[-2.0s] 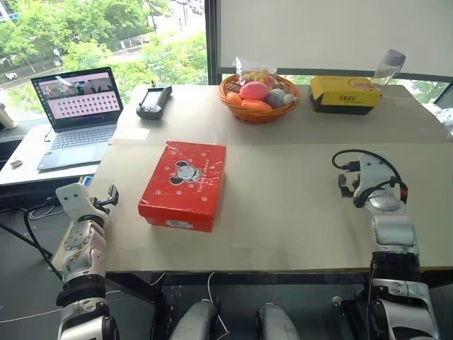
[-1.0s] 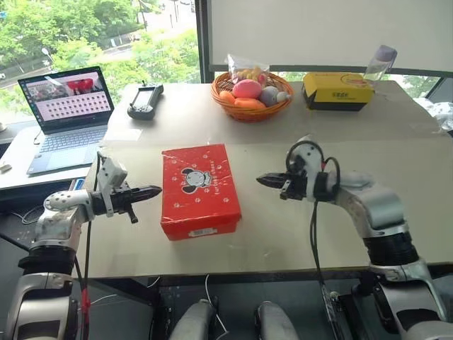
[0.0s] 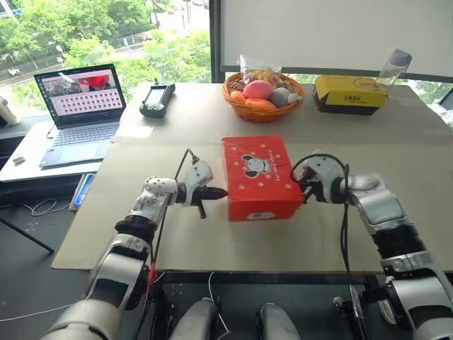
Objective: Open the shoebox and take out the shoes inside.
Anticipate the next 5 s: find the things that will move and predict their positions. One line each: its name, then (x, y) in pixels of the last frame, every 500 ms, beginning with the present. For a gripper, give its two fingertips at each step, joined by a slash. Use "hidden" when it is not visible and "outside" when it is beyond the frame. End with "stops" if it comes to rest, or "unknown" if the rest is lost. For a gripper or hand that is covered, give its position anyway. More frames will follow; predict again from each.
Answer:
red shoebox: (260, 178) (263, 178) (263, 178) (261, 176) (257, 171) (244, 171) (230, 177) stops
left gripper: (227, 191)/(227, 194) (226, 190)/(226, 193) (184, 190)/(184, 193) (168, 189)/(168, 192) (169, 186)/(169, 189) (161, 176)/(161, 179) (153, 165)/(153, 168) (166, 167)/(166, 170) (175, 171)/(175, 174) (182, 176)/(182, 179) (187, 176)/(187, 179)
right gripper: (292, 188)/(294, 185) (299, 187)/(300, 184) (296, 182)/(296, 180) (290, 169)/(290, 166) (267, 146)/(267, 143) (223, 134)/(223, 131) (216, 150)/(217, 147) (252, 141)/(255, 138) (247, 167)/(258, 156) (247, 178)/(262, 166) (246, 182)/(264, 171)

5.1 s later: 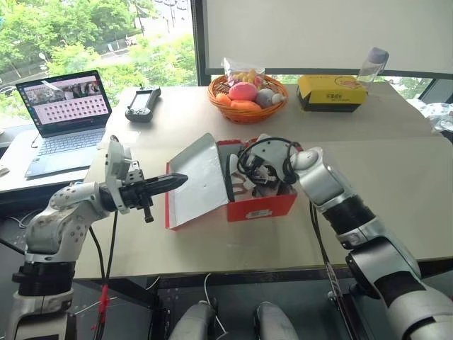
red shoebox: (232, 180) (232, 180) (233, 180) (236, 179) (234, 178) (241, 180) (245, 180) (239, 180) stops
white shoe with dark laces: (267, 175) (268, 174) (269, 171) (268, 161) (262, 149) (292, 127) (327, 132) (358, 168) (362, 166) (366, 167) (368, 168)
white shoe with dark laces: (243, 180) (243, 180) (244, 180) (245, 179) (241, 179) (252, 176) (255, 176) (248, 176) (248, 176) (249, 176) (252, 176)
left gripper: (188, 176)/(188, 179) (192, 174)/(192, 177) (194, 173)/(194, 176) (196, 173)/(196, 176) (197, 173)/(197, 176) (197, 173)/(197, 176) (198, 172)/(198, 175) (200, 172)/(200, 175) (200, 173)/(200, 176) (195, 163)/(195, 166) (198, 167)/(198, 169)
right gripper: (246, 183)/(264, 171) (252, 177)/(259, 171) (253, 170)/(258, 166) (255, 151)/(257, 148) (254, 139)/(256, 135) (290, 122)/(292, 119) (328, 127)/(330, 124) (359, 166)/(362, 162) (363, 162)/(371, 154) (347, 134)/(355, 129) (261, 158)/(267, 152)

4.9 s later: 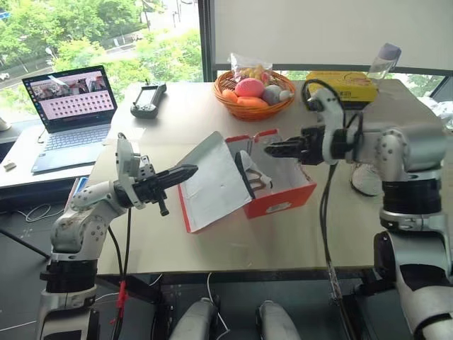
white shoe with dark laces: (368, 168) (366, 167) (357, 168) (357, 168) (357, 168) (357, 168) (357, 168) (357, 168) (357, 168) (358, 168) (362, 168)
white shoe with dark laces: (253, 176) (250, 176) (241, 178) (241, 178) (240, 177) (241, 177) (240, 177) (239, 177) (238, 177) (241, 173) (252, 155)
left gripper: (197, 166)/(197, 169) (199, 167)/(199, 170) (200, 169)/(200, 172) (200, 170)/(200, 173) (200, 171)/(200, 174) (200, 172)/(200, 175) (199, 174)/(199, 177) stops
right gripper: (265, 151)/(271, 144) (248, 186)/(251, 181) (240, 183)/(246, 178) (235, 176)/(240, 170) (231, 169)/(235, 163) (223, 168)/(228, 162) (225, 159)/(231, 152) (229, 161)/(235, 154) (227, 178)/(232, 171) (230, 173)/(232, 169) (241, 151)/(243, 147)

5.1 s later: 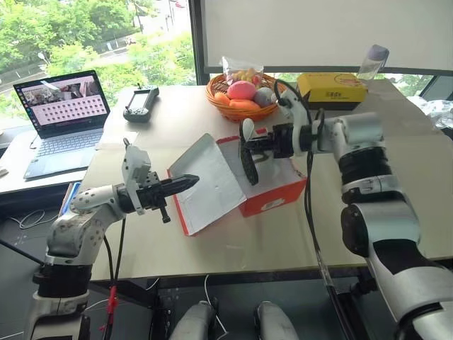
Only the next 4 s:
red shoebox: (237, 181) (241, 180) (242, 180) (242, 180) (242, 180) (243, 180) (245, 180) (248, 179) (249, 179)
white shoe with dark laces: (362, 169) (368, 169) (369, 169) (369, 169) (366, 168) (364, 167) (368, 168) (373, 170) (374, 171)
white shoe with dark laces: (254, 152) (306, 102) (370, 117) (420, 159) (405, 170) (394, 180) (397, 182) (401, 184) (402, 184)
left gripper: (199, 177)/(199, 180) (205, 159)/(205, 162) (212, 162)/(212, 165) (215, 167)/(216, 170) (216, 169)/(216, 172) (206, 171)/(207, 174) (155, 174)/(159, 176) (105, 177)/(111, 178) (86, 177)/(93, 178)
right gripper: (243, 147)/(245, 143) (299, 93)/(300, 89) (365, 108)/(367, 104) (415, 152)/(418, 149) (398, 161)/(406, 156) (380, 169)/(393, 163) (361, 173)/(375, 168) (342, 178)/(357, 173) (335, 183)/(351, 178)

